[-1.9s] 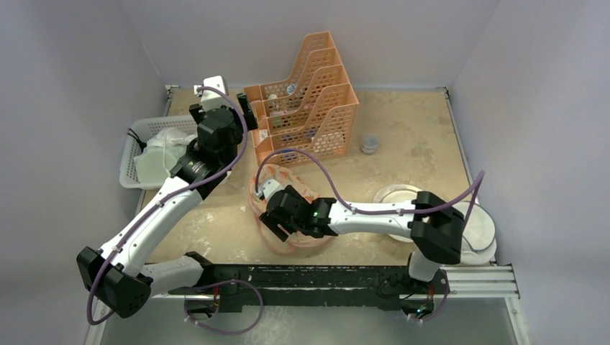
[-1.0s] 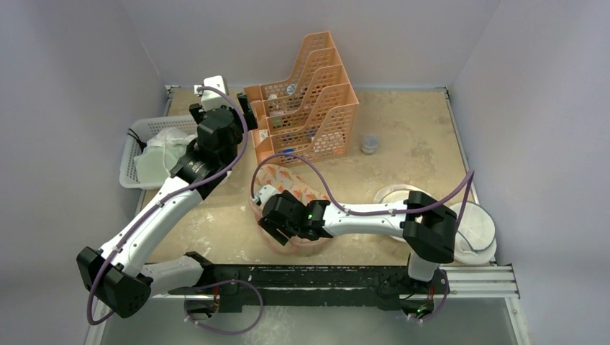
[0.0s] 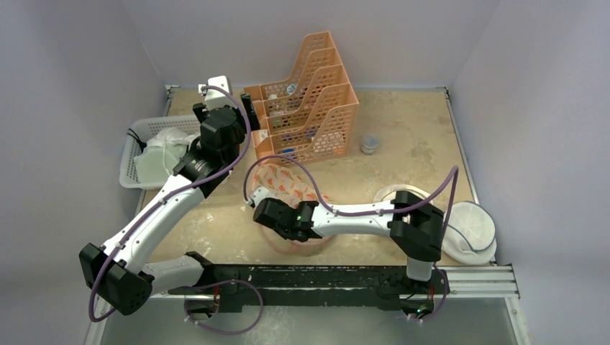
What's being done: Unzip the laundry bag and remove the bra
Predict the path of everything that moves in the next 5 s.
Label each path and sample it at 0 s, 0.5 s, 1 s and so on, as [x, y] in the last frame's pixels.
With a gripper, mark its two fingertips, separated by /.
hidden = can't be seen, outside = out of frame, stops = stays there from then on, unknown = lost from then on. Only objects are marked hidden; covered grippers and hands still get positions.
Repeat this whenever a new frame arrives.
pink floral mesh laundry bag: [292, 209] [291, 207] [293, 208] [300, 204] [309, 204] [316, 207] [318, 208] [318, 208] [318, 208] [317, 208] [311, 210]
robot's left gripper: [220, 112]/[249, 107] [222, 112]/[251, 107] [222, 113]/[251, 107] [222, 113]/[251, 107] [225, 113]/[254, 109] [237, 118]/[265, 116] [252, 145]/[277, 143] [259, 193]/[279, 189] [267, 196]/[277, 193] [273, 195]/[278, 194] [271, 192]/[272, 192]
robot's right gripper: [282, 225]/[287, 220] [281, 221]/[281, 221] [287, 205]/[287, 205] [339, 183]/[339, 183] [371, 192]/[371, 192] [365, 180]/[379, 184] [339, 184]/[359, 179] [329, 194]/[347, 188] [324, 200]/[340, 195] [312, 210]/[326, 205] [306, 211]/[321, 205]

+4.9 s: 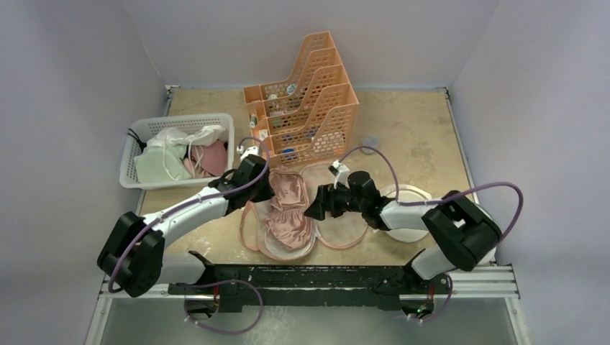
pink satin bra: [289, 209] [274, 189] [255, 159] [227, 142] [202, 149] [195, 156] [190, 158] [187, 160] [183, 161] [178, 162] [175, 162]
robot's left gripper: [272, 192]/[273, 192] [265, 173]/[266, 173] [238, 116]/[240, 116] [198, 94]/[199, 93] [177, 101]/[179, 100] [161, 117]/[162, 116] [158, 147]/[159, 146] [155, 154]/[160, 142] [150, 140]/[159, 120] [214, 120]/[235, 106] [230, 114]/[255, 103]
robot's right gripper: [305, 212]/[319, 207] [319, 191]/[339, 184] [331, 184]/[354, 177] [338, 185]/[362, 177] [341, 184]/[366, 175] [339, 186]/[364, 178] [336, 185]/[361, 178] [335, 185]/[359, 177] [329, 182]/[353, 174] [327, 183]/[351, 177] [348, 186]/[370, 189]

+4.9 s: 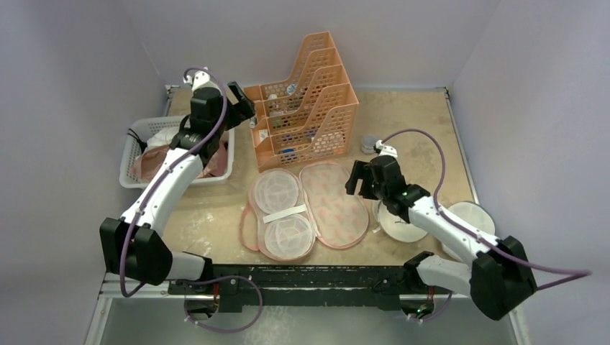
pink floral mesh laundry bag: [309, 210] [309, 210] [309, 210] [318, 204] [332, 198] [329, 198] [317, 202] [312, 204] stops
robot's left gripper: [229, 115]/[253, 103] [227, 114]/[254, 103] [225, 115]/[253, 104] [226, 116]/[254, 105] [228, 118]/[256, 108] [228, 119]/[255, 108] [228, 119]/[255, 108] [228, 119]/[256, 108] [229, 117]/[257, 107] [232, 119]/[260, 109] [199, 90]/[232, 82]
robot's right gripper: [346, 185]/[368, 188] [346, 178]/[358, 178] [348, 181]/[352, 181] [351, 167]/[351, 167] [364, 160]/[364, 160] [346, 158]/[346, 158] [308, 169]/[308, 169] [289, 182]/[290, 182] [282, 180]/[300, 176] [353, 157]/[376, 158] [419, 112]/[454, 112]

